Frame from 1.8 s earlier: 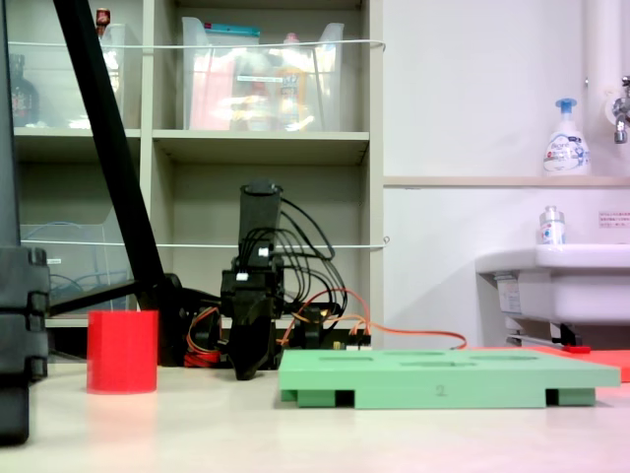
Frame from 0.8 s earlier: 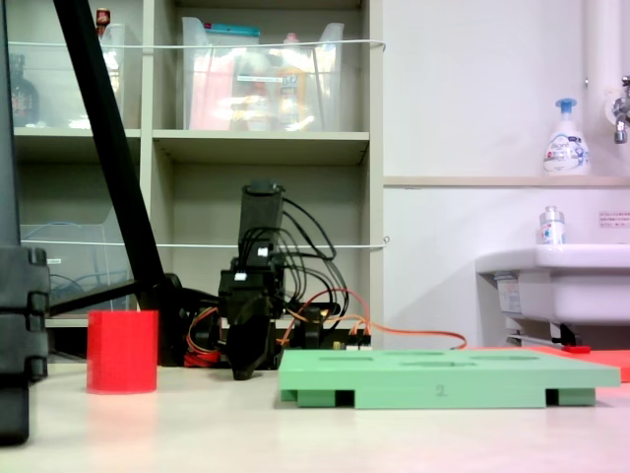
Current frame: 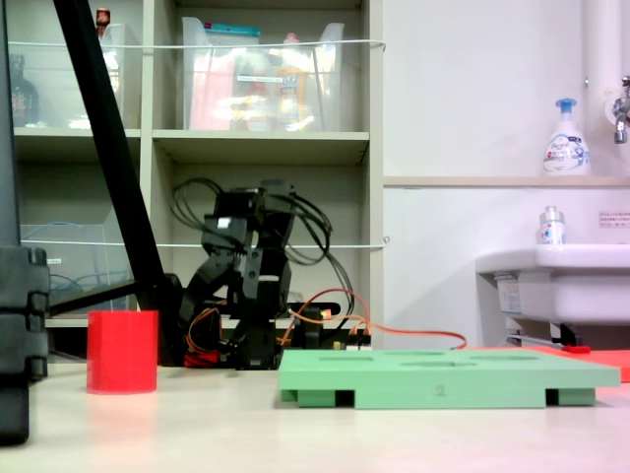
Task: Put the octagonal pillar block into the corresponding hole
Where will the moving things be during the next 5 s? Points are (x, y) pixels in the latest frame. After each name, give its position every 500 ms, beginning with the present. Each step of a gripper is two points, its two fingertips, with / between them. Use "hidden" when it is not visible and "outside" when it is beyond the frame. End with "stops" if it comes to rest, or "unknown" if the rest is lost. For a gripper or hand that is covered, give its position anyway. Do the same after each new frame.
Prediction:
red octagonal pillar block: (122, 352) (122, 352) (122, 352) (122, 352) (124, 350) (125, 345) (134, 321) (200, 282) (331, 289) (446, 297) (488, 309)
gripper: (230, 359)/(240, 353) (214, 270)/(229, 263) (195, 282)/(199, 290) (185, 300)/(188, 317) (181, 310)/(182, 334) (183, 324)/(182, 349) (193, 298)/(188, 310) (216, 279)/(240, 280) (297, 272)/(366, 270) (374, 298)/(438, 297) (413, 315)/(475, 309)

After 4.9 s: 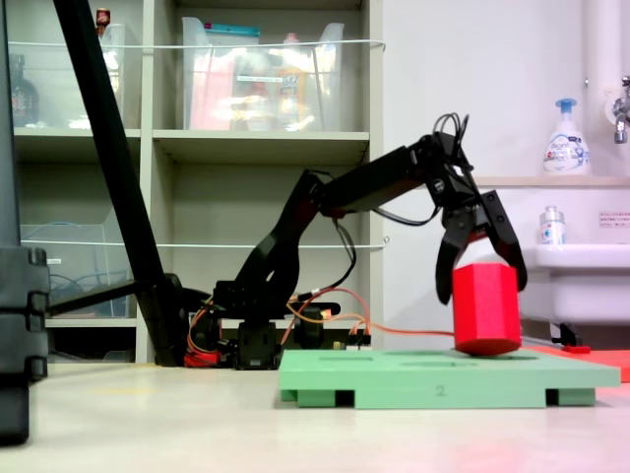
red octagonal pillar block: (486, 308) (496, 310) (501, 312) (500, 313) (499, 315) (502, 313) (502, 316) (511, 318) (509, 318) (503, 318) (504, 321)
gripper: (410, 313)/(472, 308) (423, 319)/(484, 311) (430, 321)/(492, 312) (426, 322)/(491, 312) (422, 319)/(488, 308) (427, 318)/(493, 304) (426, 320)/(494, 306) (433, 329)/(500, 315) (438, 328)/(503, 314) (427, 324)/(494, 312) (427, 327)/(495, 313)

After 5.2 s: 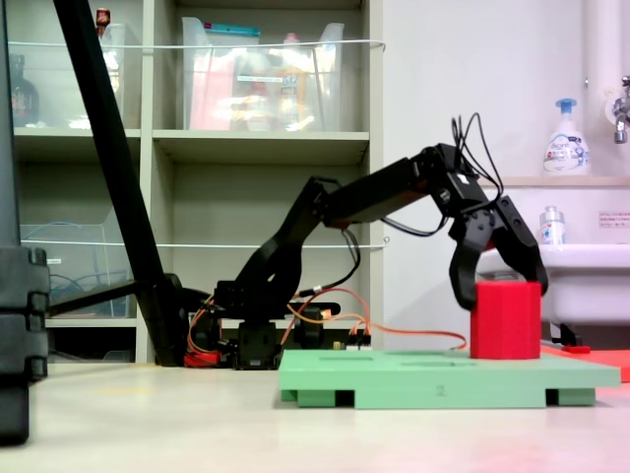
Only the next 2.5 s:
red octagonal pillar block: (506, 323) (507, 346) (505, 351) stops
gripper: (429, 330)/(497, 316) (432, 357)/(500, 347) (410, 316)/(501, 299) (307, 195)/(378, 144) (246, 223)/(263, 176) (260, 413)/(261, 373)

